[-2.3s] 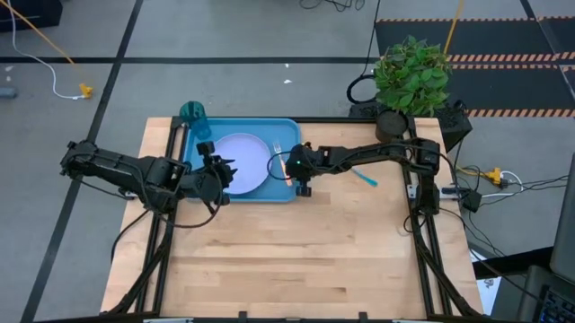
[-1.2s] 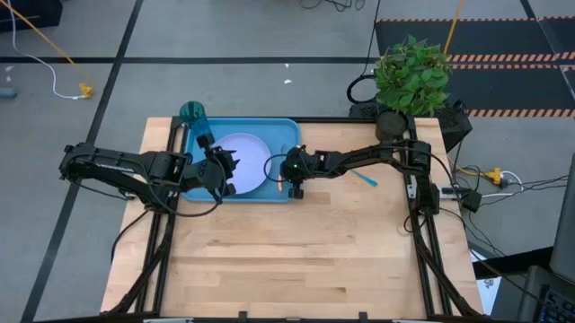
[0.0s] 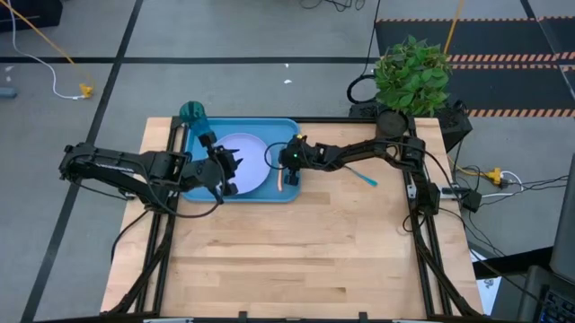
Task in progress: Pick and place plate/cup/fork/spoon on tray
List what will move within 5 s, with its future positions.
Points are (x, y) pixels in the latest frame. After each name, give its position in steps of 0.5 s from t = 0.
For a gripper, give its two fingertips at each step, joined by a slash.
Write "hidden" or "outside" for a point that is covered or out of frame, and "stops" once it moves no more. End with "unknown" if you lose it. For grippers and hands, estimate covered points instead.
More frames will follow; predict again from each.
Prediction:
fork with orange handle: (281, 168) (281, 168) (281, 168) (281, 168) (279, 168) (276, 169) (276, 169) (276, 168) (275, 168) (274, 161) (274, 148)
robot's right gripper: (281, 159)/(281, 159) (278, 152)/(278, 152) (282, 152)/(282, 152) (280, 158)/(280, 158) (280, 165)/(280, 165) (279, 169)/(279, 169) (274, 175)/(276, 173) (271, 176)/(280, 168) (276, 174)/(283, 167) (283, 162)/(283, 162) (281, 148)/(282, 147)

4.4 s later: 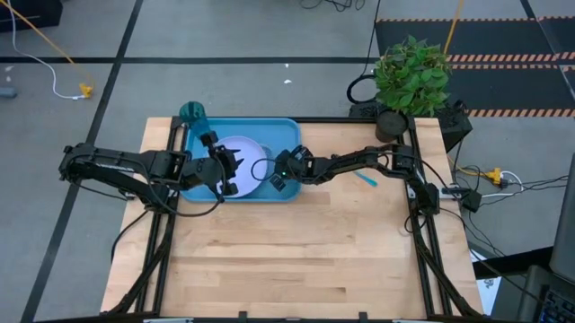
fork with orange handle: (274, 164) (274, 151) (283, 138) (295, 137) (293, 146) (294, 147) (296, 149) (297, 151) (294, 158) (287, 166) (280, 165)
robot's left gripper: (240, 150)/(243, 158) (240, 150)/(243, 158) (248, 147)/(251, 155) (284, 158)/(285, 168) (297, 158)/(299, 168) (305, 160)/(305, 174) (305, 166)/(304, 169) (304, 162)/(304, 165) (296, 173)/(297, 176) (285, 179)/(286, 180) (279, 188)/(281, 188)
robot's right gripper: (282, 164)/(283, 164) (283, 149)/(284, 148) (287, 147)/(288, 146) (297, 148)/(298, 146) (296, 152)/(297, 150) (296, 155)/(296, 153) (295, 156)/(296, 153) (294, 158)/(297, 151) (312, 171)/(317, 161) (316, 193)/(319, 182) (326, 203)/(326, 192)

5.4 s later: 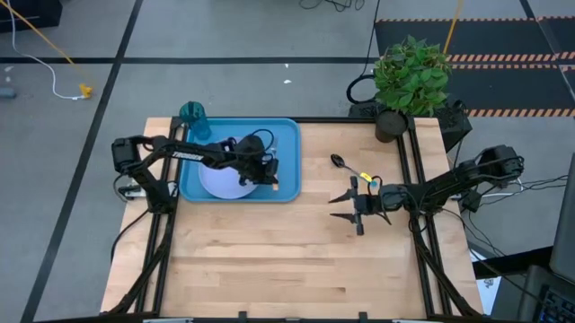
fork with orange handle: (274, 163) (269, 168) (271, 170) (273, 172) (273, 172) (273, 172) (273, 172) (280, 173) (294, 162) (289, 165) (289, 165)
robot's left gripper: (275, 184)/(277, 183) (267, 188)/(269, 187) (265, 189)/(270, 188) (269, 185)/(275, 184) (272, 166)/(278, 167) (271, 160)/(278, 163) (271, 167)/(277, 170) (280, 168)/(280, 168) (298, 156)/(298, 156) (291, 159)/(291, 159) (296, 160)/(297, 160)

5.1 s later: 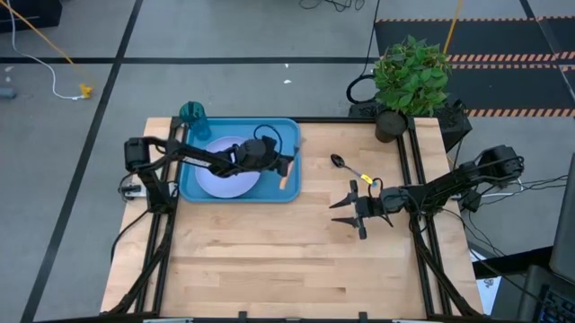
fork with orange handle: (290, 165) (282, 165) (277, 166) stops
robot's left gripper: (294, 159)/(294, 159) (284, 158)/(284, 158) (277, 160)/(278, 160) (274, 162)/(275, 163) (274, 156)/(276, 156) (273, 146)/(275, 148) (266, 143)/(268, 144) (277, 149)/(279, 151) (276, 147)/(278, 148) (279, 147)/(281, 148) (273, 143)/(281, 147)

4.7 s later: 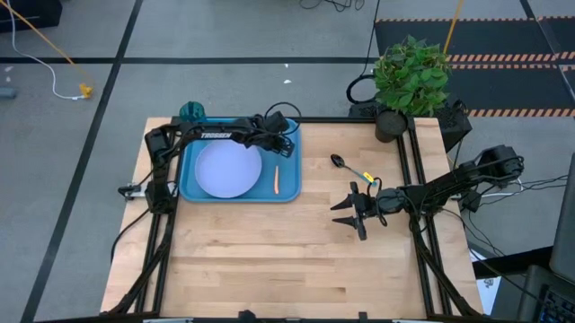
robot's left gripper: (277, 144)/(281, 146) (273, 144)/(281, 148) (278, 146)/(279, 147) (279, 147)/(279, 147) (276, 144)/(281, 147) (276, 147)/(279, 149) (277, 148)/(277, 148) (288, 138)/(288, 139) (294, 143)/(294, 143) (293, 141)/(293, 141) (273, 138)/(273, 138)
robot's right gripper: (331, 219)/(330, 209) (331, 219)/(330, 209) (331, 219)/(330, 209) (331, 219)/(330, 209) (331, 219)/(330, 209) (331, 219)/(330, 210) (332, 223)/(331, 213) (335, 231)/(333, 221) stops

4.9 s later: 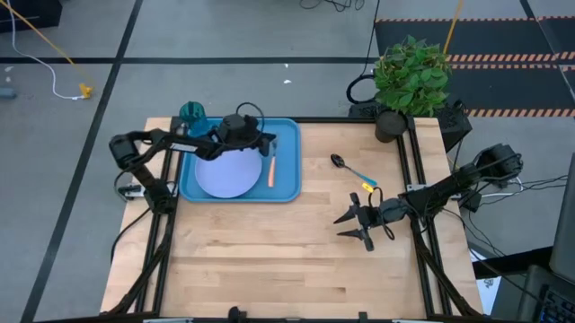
robot's left gripper: (276, 136)/(276, 136) (272, 142)/(272, 142) (273, 142)/(273, 142) (269, 142)/(270, 143) (269, 142)/(271, 144) (271, 146)/(274, 149) (269, 175)/(270, 176) (267, 167)/(268, 168) (267, 160)/(267, 161) (267, 156)/(267, 156) (266, 156)/(266, 156)
robot's right gripper: (336, 233)/(334, 223) (336, 232)/(333, 222) (336, 233)/(333, 222) (336, 233)/(333, 222) (336, 233)/(333, 222) (335, 232)/(333, 222) (330, 211)/(331, 201) (329, 200)/(329, 194) stops

